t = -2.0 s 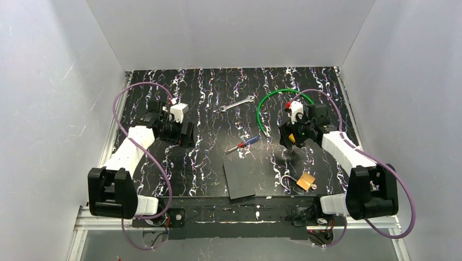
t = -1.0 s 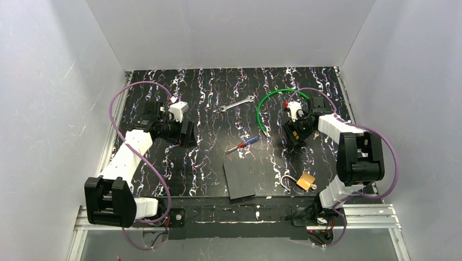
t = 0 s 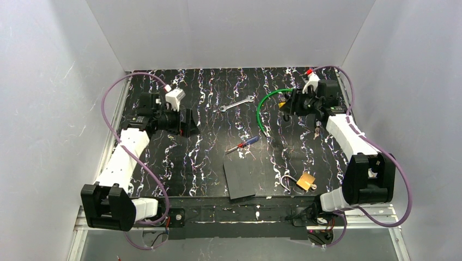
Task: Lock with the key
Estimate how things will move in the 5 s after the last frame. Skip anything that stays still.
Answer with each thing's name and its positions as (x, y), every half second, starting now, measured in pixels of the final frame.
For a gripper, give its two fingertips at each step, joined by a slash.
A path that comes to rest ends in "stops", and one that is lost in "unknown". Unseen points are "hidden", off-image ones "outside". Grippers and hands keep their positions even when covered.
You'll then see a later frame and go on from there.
yellow padlock: (282, 105) (272, 100) (262, 104) (259, 105) (257, 105) (254, 105) (245, 112) (240, 130) (243, 137) stops
left gripper: (199, 133)/(189, 136) (220, 116)/(211, 122) (247, 110)/(238, 116) (254, 109)/(247, 114) (254, 110)/(248, 115) (252, 111)/(247, 116) (239, 118)/(237, 123) (233, 136)/(231, 140) (235, 143)/(233, 146) stops
right gripper: (282, 107)/(286, 113) (271, 100)/(275, 108) (260, 101)/(266, 110) (257, 101)/(263, 110) (255, 100)/(261, 110) (257, 99)/(264, 109) (269, 98)/(275, 108) (266, 112)/(262, 129) (246, 127)/(247, 147) (246, 130)/(245, 150) (245, 136)/(242, 149)

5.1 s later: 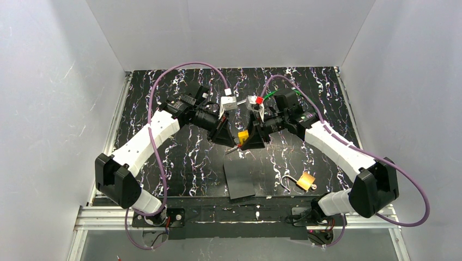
yellow padlock: (243, 136) (242, 130) (241, 119) (241, 118) (241, 118) (242, 120) (241, 125) (241, 125) (240, 123) (238, 124) (238, 127)
left gripper: (236, 143)/(233, 147) (234, 135)/(232, 138) (230, 123)/(228, 127) (230, 121)/(229, 125) (231, 121)/(229, 125) (233, 124)/(231, 128) (235, 130)/(234, 134) (236, 130)/(235, 134) (235, 128)/(233, 132) (231, 127)/(230, 130) (231, 130)/(229, 133)
right gripper: (245, 137)/(241, 149) (243, 132)/(239, 142) (240, 122)/(237, 130) (240, 120)/(237, 129) (240, 120)/(237, 129) (241, 123)/(237, 131) (240, 129)/(236, 137) (239, 129)/(236, 137) (241, 125)/(238, 133) (245, 116)/(248, 125) (247, 122)/(249, 128)

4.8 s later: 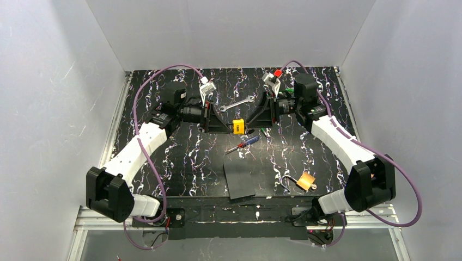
yellow padlock: (238, 127) (238, 127) (234, 126) (215, 119) (183, 112) (174, 113) (181, 115) (194, 117) (207, 120) (215, 128) (219, 134)
small keys: hidden (247, 126) (248, 123) (253, 113) hidden hidden hidden hidden hidden (227, 127) (227, 127)
left gripper: (231, 130)/(230, 133) (230, 130)/(229, 133) (226, 129)/(225, 133) (207, 122)/(206, 126) (172, 114)/(171, 118) (165, 115)/(163, 119) (172, 118)/(170, 122) (186, 121)/(185, 125) (201, 124)/(199, 128) (207, 131)/(206, 135) (212, 136)/(210, 140)
right gripper: (246, 121)/(248, 128) (247, 123)/(249, 128) (251, 120)/(252, 123) (256, 110)/(257, 113) (219, 118)/(221, 121) (214, 119)/(218, 122) (217, 122)/(220, 125) (220, 126)/(223, 129) (223, 130)/(225, 134) (236, 130)/(235, 141) (237, 135)/(238, 143)

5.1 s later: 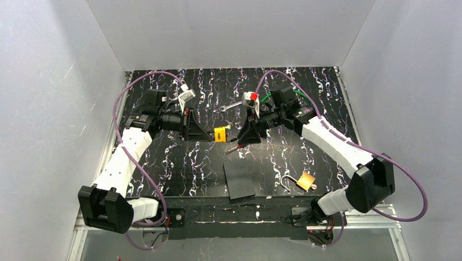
yellow padlock: (219, 135) (220, 136) (222, 136) (222, 136) (224, 138) (227, 143) (230, 149) (232, 156) (227, 149) (219, 135) (217, 129)
left gripper: (212, 137)/(211, 141) (214, 138)/(212, 142) (214, 139)/(213, 143) (215, 139)/(214, 142) (217, 141)/(216, 144) (221, 145)/(219, 147) (223, 150)/(221, 153) (225, 156)/(223, 159) (221, 150)/(219, 153) (214, 135)/(212, 139) (213, 129)/(210, 132)
right gripper: (237, 137)/(238, 143) (234, 138)/(236, 143) (232, 139)/(235, 143) (232, 142)/(234, 146) (233, 145)/(235, 150) (234, 149)/(236, 153) (236, 155)/(238, 160) (238, 162)/(240, 167) (244, 150)/(245, 158) (253, 130)/(251, 144) (255, 131)/(254, 144)

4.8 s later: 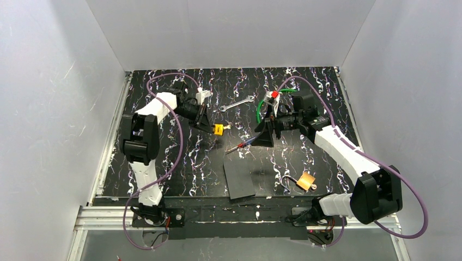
brass padlock: (302, 182) (302, 182) (302, 182) (302, 182) (302, 182) (302, 182) (303, 181) (303, 179) (304, 177) (305, 173) (305, 171)
left gripper: (213, 130)/(211, 133) (212, 128)/(209, 132) (211, 127)/(207, 131) (205, 122)/(198, 123) (203, 127)/(194, 127) stops
right gripper: (255, 130)/(252, 145) (255, 133)/(259, 143) (255, 135)/(267, 141) (272, 137)/(287, 149) (283, 159)/(302, 172) (282, 170)/(306, 183) (281, 174)/(305, 185) (280, 177)/(303, 187) (280, 176)/(302, 184) (278, 166)/(304, 179) (281, 162)/(304, 176)

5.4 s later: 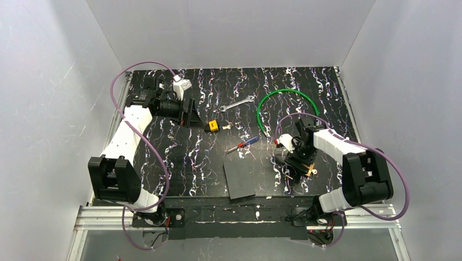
brass padlock: (305, 170) (287, 153) (266, 148) (255, 149) (249, 150) (243, 144) (237, 139) (237, 133) (236, 129) (236, 130) (237, 134)
left gripper: (204, 126)/(194, 128) (205, 127)/(197, 129) (219, 141)/(212, 142) (230, 149)/(224, 150) (238, 152)/(235, 154) (233, 144)/(230, 146) (228, 135)/(226, 138) (228, 129)/(226, 132) (227, 124)/(225, 127) (225, 128)/(221, 131) (222, 137)/(217, 140)
right gripper: (286, 162)/(305, 174) (275, 146)/(293, 159) (258, 146)/(273, 156) (249, 147)/(262, 156) (245, 146)/(256, 157) (248, 134)/(254, 148) (252, 122)/(251, 140) (245, 121)/(245, 139) (239, 125)/(238, 136) (239, 130)/(237, 138) (241, 134)/(239, 143)

